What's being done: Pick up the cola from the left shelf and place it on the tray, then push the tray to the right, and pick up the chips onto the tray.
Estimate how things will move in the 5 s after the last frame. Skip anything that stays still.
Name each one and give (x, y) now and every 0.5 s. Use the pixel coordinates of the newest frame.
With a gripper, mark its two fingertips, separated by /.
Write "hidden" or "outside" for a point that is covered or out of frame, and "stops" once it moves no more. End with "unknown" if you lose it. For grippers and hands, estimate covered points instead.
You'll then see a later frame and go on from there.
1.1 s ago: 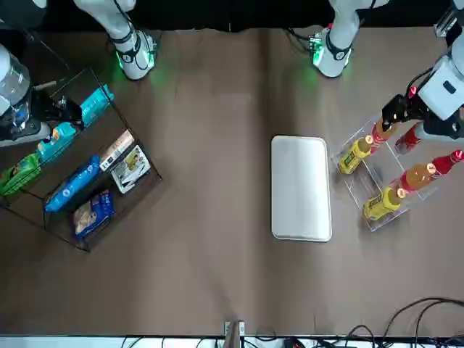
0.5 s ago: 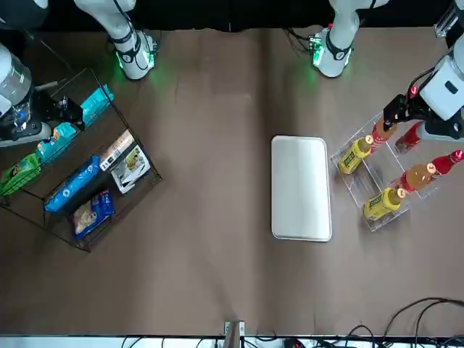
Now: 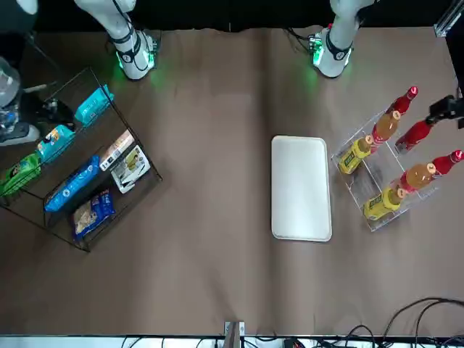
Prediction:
red cola bottle: (415, 136) (415, 136) (415, 136) (418, 133) (429, 126) (398, 144) (352, 171) (312, 183) (304, 183) stops
teal chips packet: (55, 142) (55, 142) (55, 142) (54, 143) (52, 144) (49, 141) (44, 138) (69, 136) (110, 133) (137, 141) (144, 150)
left gripper: (74, 128)/(67, 112) (70, 132)/(64, 117) (65, 136)/(62, 123) (61, 139)/(59, 127) (56, 140)/(57, 128) (54, 137)/(54, 126) (47, 133)/(48, 121) (72, 130)/(74, 118) (112, 127)/(114, 116) (138, 135)/(142, 125) (146, 143)/(150, 134)
right gripper: (429, 112)/(431, 123) (430, 114)/(433, 124) (431, 115)/(435, 125) (436, 113)/(441, 123) (448, 106)/(453, 114) (414, 126)/(419, 135) (359, 159)/(363, 168) (316, 171)/(320, 179) (304, 173)/(309, 181) (315, 175)/(321, 183) (331, 179)/(336, 186)

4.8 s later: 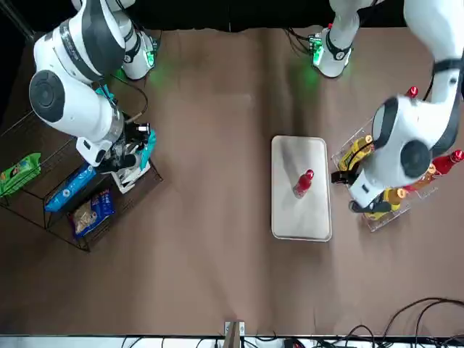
red cola bottle: (303, 184) (303, 184) (303, 184) (303, 184) (303, 184) (274, 173) (229, 164) (220, 161) stops
white rectangular tray: (301, 189) (301, 189) (301, 189) (301, 189) (301, 189) (271, 180) (231, 170) (222, 167) stops
teal chips packet: (144, 149) (145, 152) (147, 154) (150, 157) (152, 159) (163, 165) (179, 165) (194, 173) (200, 175) stops
left gripper: (146, 142)/(149, 133) (148, 145)/(151, 136) (149, 148)/(153, 138) (152, 150)/(155, 141) (154, 153)/(157, 144) (165, 158)/(169, 150) (183, 161)/(187, 154) (197, 171)/(201, 164) (203, 173)/(206, 167) (204, 174)/(207, 167) (196, 176)/(199, 167)
right gripper: (332, 176)/(337, 184) (328, 183)/(334, 189) (325, 190)/(331, 194) (324, 190)/(330, 193) (323, 189)/(330, 192) (294, 181)/(300, 184) (253, 167)/(259, 170) (242, 166)/(248, 170) (256, 176)/(261, 183) (304, 181)/(309, 190) (346, 164)/(351, 174)

